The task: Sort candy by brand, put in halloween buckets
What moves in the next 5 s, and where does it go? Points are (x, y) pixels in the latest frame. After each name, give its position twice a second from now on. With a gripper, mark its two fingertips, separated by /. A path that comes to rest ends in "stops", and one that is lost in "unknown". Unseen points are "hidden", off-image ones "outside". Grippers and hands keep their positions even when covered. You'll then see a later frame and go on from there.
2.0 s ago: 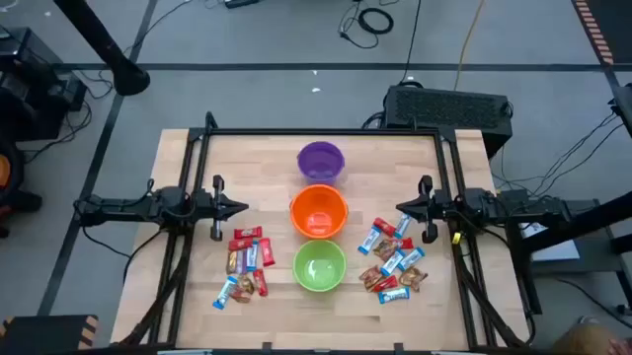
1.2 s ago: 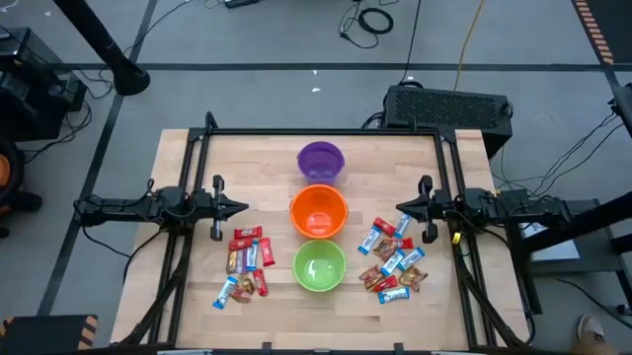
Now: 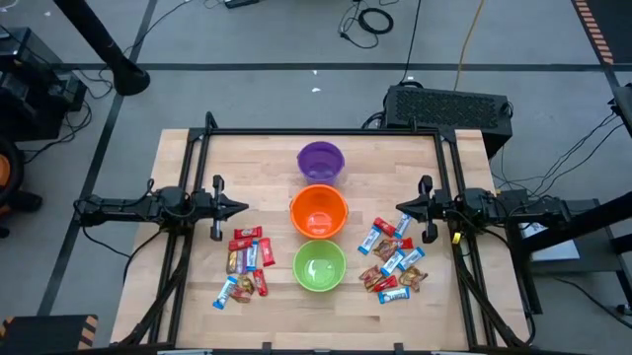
robot's left gripper: (248, 208)/(248, 208) (248, 208)/(248, 208) (248, 208)/(248, 208) (248, 208)/(248, 208) (248, 208)/(248, 208) (248, 208)/(248, 208) (248, 207)/(248, 207) (248, 207)/(248, 207) (242, 195)/(242, 195) (247, 178)/(247, 178) (275, 220)/(275, 220)
robot's right gripper: (396, 207)/(396, 207) (396, 207)/(396, 207) (396, 207)/(396, 207) (396, 207)/(396, 207) (396, 207)/(396, 207) (396, 206)/(396, 206) (407, 195)/(407, 195) (399, 188)/(399, 188) (382, 205)/(382, 205) (376, 222)/(376, 222) (382, 236)/(382, 236)

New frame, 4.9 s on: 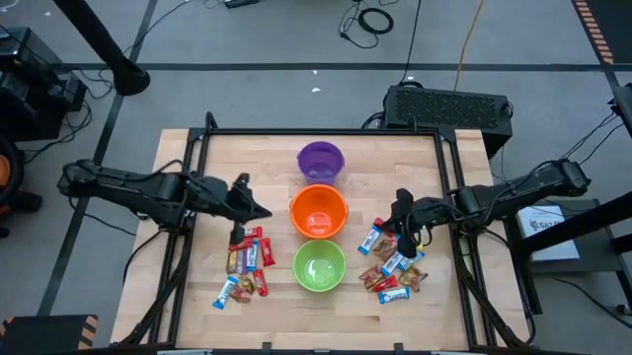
brown wrapped candy: (413, 279) (413, 279) (413, 279) (413, 279) (413, 279) (412, 279) (401, 258) (388, 231) (387, 224) (385, 217) (375, 206)
robot's right gripper: (380, 230)/(380, 230) (401, 260)/(401, 258) (419, 284)/(421, 275) (425, 284)/(426, 273) (425, 277)/(426, 268) (422, 280)/(422, 273) (417, 280)/(418, 279) (383, 231)/(383, 231) (386, 222)/(386, 222) (379, 200)/(379, 200) (374, 194)/(374, 194)

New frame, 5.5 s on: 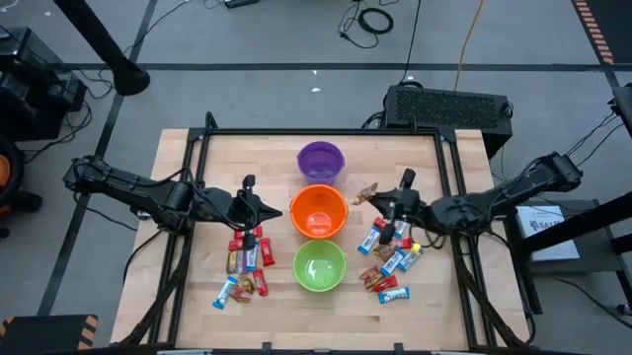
brown wrapped candy: (364, 194) (345, 186) (326, 178) (315, 174) stops
robot's left gripper: (282, 214)/(282, 214) (282, 213)/(282, 213) (282, 213)/(282, 213) (279, 213)/(279, 214) (259, 212)/(260, 213) (238, 240)/(240, 246) (225, 244)/(225, 251) (227, 244)/(227, 251) (231, 244)/(231, 249) (241, 246)/(241, 246) (253, 258)/(253, 258)
robot's right gripper: (363, 193)/(363, 192) (348, 150)/(348, 150) (335, 152)/(336, 150) (335, 158)/(339, 150) (347, 223)/(347, 212) (354, 239)/(353, 228) stops

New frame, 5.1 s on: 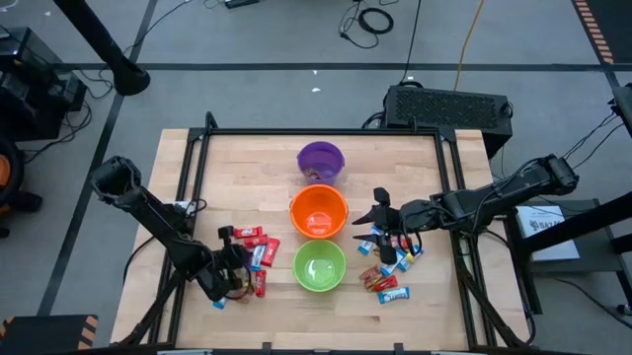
robot's left gripper: (251, 253)/(251, 253) (252, 244)/(253, 246) (253, 236)/(255, 246) (262, 232)/(264, 244) (255, 235)/(257, 247) (253, 238)/(255, 250) (257, 236)/(259, 248) (246, 236)/(248, 248) stops

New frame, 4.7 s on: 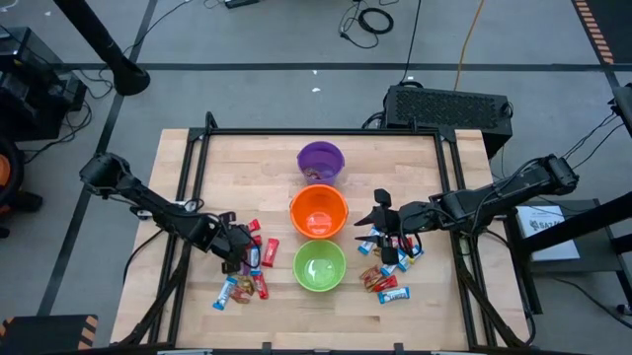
red candy bar: (249, 243) (249, 242) (253, 237) (268, 214) (281, 180) (298, 167) (311, 178) (303, 171) (289, 160) (282, 153) (279, 147)
robot's left gripper: (242, 240)/(244, 252) (245, 241)/(245, 249) (251, 236)/(252, 244) (269, 213)/(270, 223) (270, 178)/(274, 188) (304, 159)/(308, 168) (307, 179)/(310, 189) (303, 172)/(306, 182) (288, 161)/(292, 170) (276, 147)/(281, 155) (280, 155)/(285, 163)
robot's right gripper: (356, 237)/(355, 226) (356, 237)/(355, 226) (356, 237)/(355, 226) (356, 237)/(355, 225) (356, 237)/(355, 225) (355, 231)/(354, 219) (352, 215)/(354, 203) (349, 194)/(352, 184) (348, 195)/(351, 184) (350, 193)/(352, 183) (345, 198)/(347, 190)

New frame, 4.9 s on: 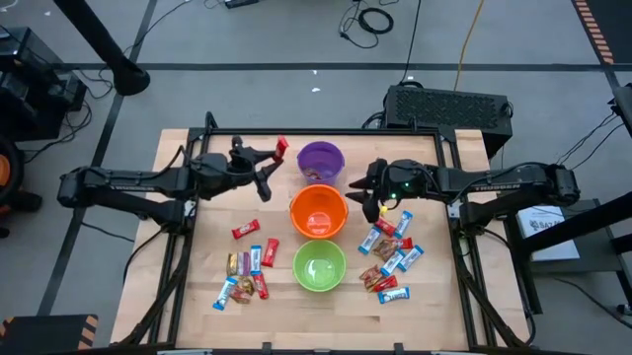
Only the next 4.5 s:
red candy bar: (280, 149) (273, 135) (292, 125) (319, 176) (314, 212) (320, 207) (320, 215) (319, 223) stops
robot's left gripper: (279, 153)/(284, 161) (272, 141)/(277, 149) (294, 132)/(300, 139) (316, 190)/(320, 194) (305, 219)/(310, 225) (311, 213)/(315, 220) (309, 207)/(315, 215) (260, 171)/(267, 180) (252, 195)/(258, 205) (234, 235)/(244, 239)
robot's right gripper: (346, 196)/(349, 188) (359, 176)/(362, 168) (378, 174)/(379, 164) (381, 167)/(382, 158) (381, 166)/(383, 158) (371, 154)/(374, 150) (367, 158)/(371, 153) (373, 164)/(378, 158) (370, 182)/(375, 177) (376, 188)/(383, 183)

